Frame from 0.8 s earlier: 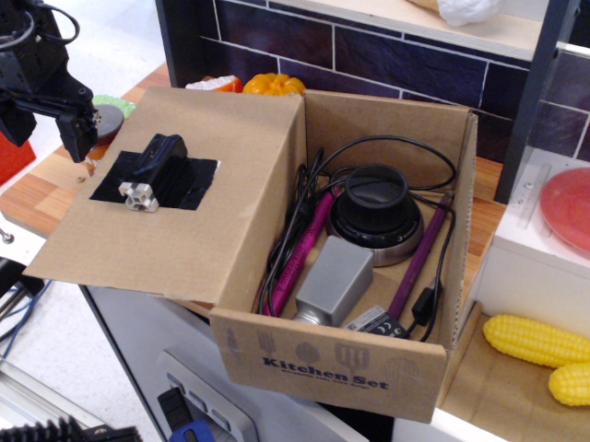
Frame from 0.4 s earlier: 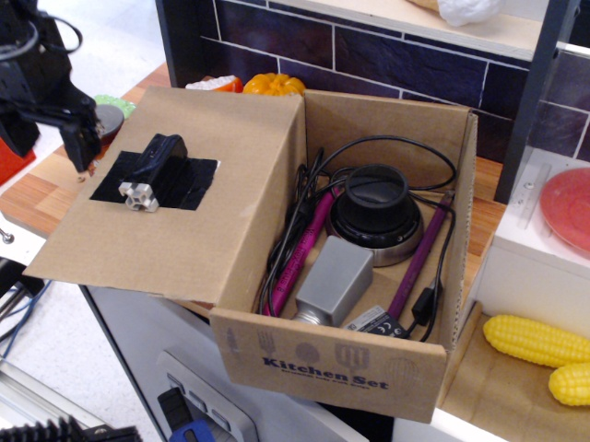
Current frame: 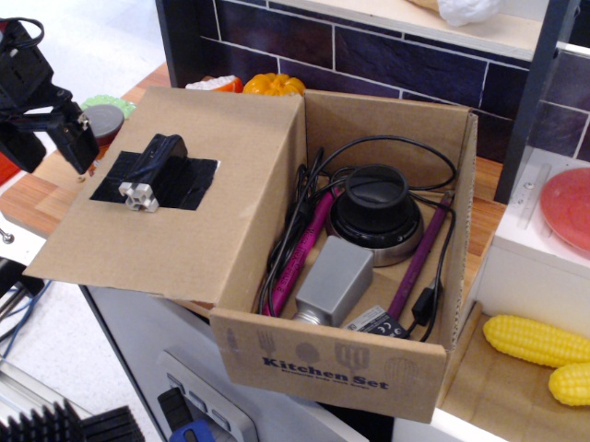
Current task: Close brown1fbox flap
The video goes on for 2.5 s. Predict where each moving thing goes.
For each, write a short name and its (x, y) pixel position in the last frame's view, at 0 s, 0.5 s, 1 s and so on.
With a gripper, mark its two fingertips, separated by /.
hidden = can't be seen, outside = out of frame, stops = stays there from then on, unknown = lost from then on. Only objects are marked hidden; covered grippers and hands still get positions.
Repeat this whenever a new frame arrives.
brown cardboard box flap: (175, 189) (177, 177) (178, 164) (195, 152) (301, 157) (394, 189)
brown Kitchen Set box: (355, 253) (360, 253) (365, 253) (385, 256) (399, 258) (397, 258)
black robot gripper: (29, 172)/(82, 174) (36, 141)/(92, 140) (42, 110)/(101, 106) (60, 76)/(127, 76) (200, 41)/(285, 53) (360, 39)/(461, 47)

